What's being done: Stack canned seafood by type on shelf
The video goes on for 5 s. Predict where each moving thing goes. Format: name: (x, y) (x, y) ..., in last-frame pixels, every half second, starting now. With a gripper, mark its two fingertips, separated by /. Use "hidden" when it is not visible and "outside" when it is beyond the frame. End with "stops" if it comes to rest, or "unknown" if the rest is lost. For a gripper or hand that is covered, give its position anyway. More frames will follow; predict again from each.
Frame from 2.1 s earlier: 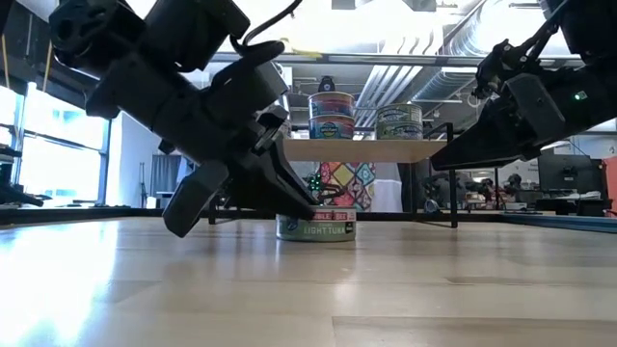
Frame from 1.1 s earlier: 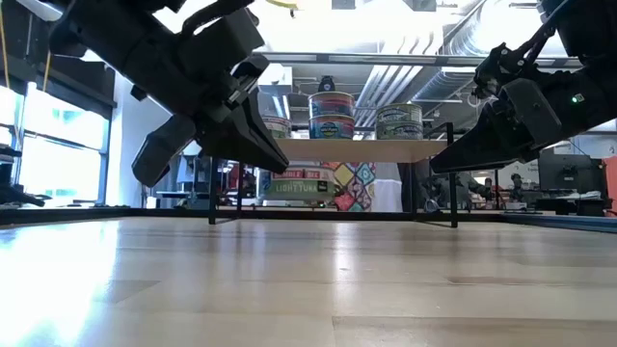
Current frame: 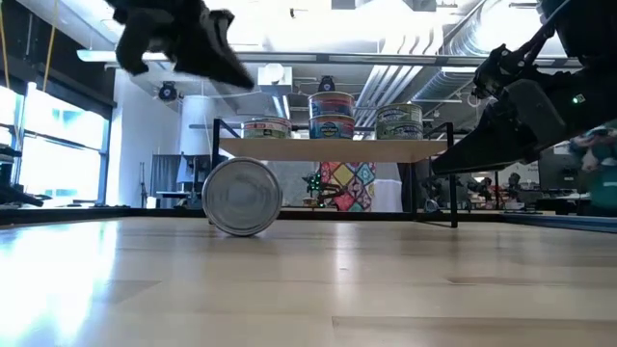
green light tuna can: (242, 197) (258, 197) (284, 199) (277, 198) (266, 89) (266, 82) (263, 99) (261, 105) (262, 111) stops
robot's left gripper: (253, 84)/(253, 84) (267, 99)/(260, 98) (295, 165)/(291, 170) (295, 181)/(290, 184) (281, 80)/(279, 88) (276, 75)/(275, 85) (271, 88)/(271, 100) (274, 94)/(272, 108) (276, 92)/(275, 108) (258, 83)/(258, 97) (242, 88)/(242, 86)
robot's right gripper: (431, 168)/(433, 172) (432, 168)/(432, 172) (433, 169)/(433, 173) (433, 169)/(433, 173) (432, 167)/(432, 171) (431, 167)/(432, 171) (431, 167)/(432, 171) (431, 167)/(432, 171) (431, 166)/(432, 171) (431, 166)/(432, 171) (456, 142)/(440, 149)

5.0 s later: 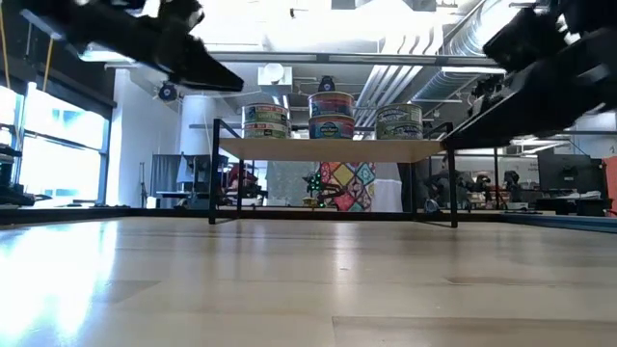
robot's left gripper: (242, 88)/(242, 86) (200, 77)/(199, 71) (171, 76)/(170, 70) (163, 68)/(159, 60) (149, 75)/(143, 67) (149, 75)/(143, 69) (153, 93)/(147, 89) (151, 86)/(144, 82) (151, 77)/(144, 73) (157, 91)/(150, 87) (157, 92)/(151, 88)
robot's right gripper: (456, 142)/(440, 149) (485, 100)/(471, 110) (487, 91)/(478, 98) (474, 94)/(467, 101) (503, 91)/(493, 98) (490, 85)/(484, 91) (482, 97)/(477, 102) stops

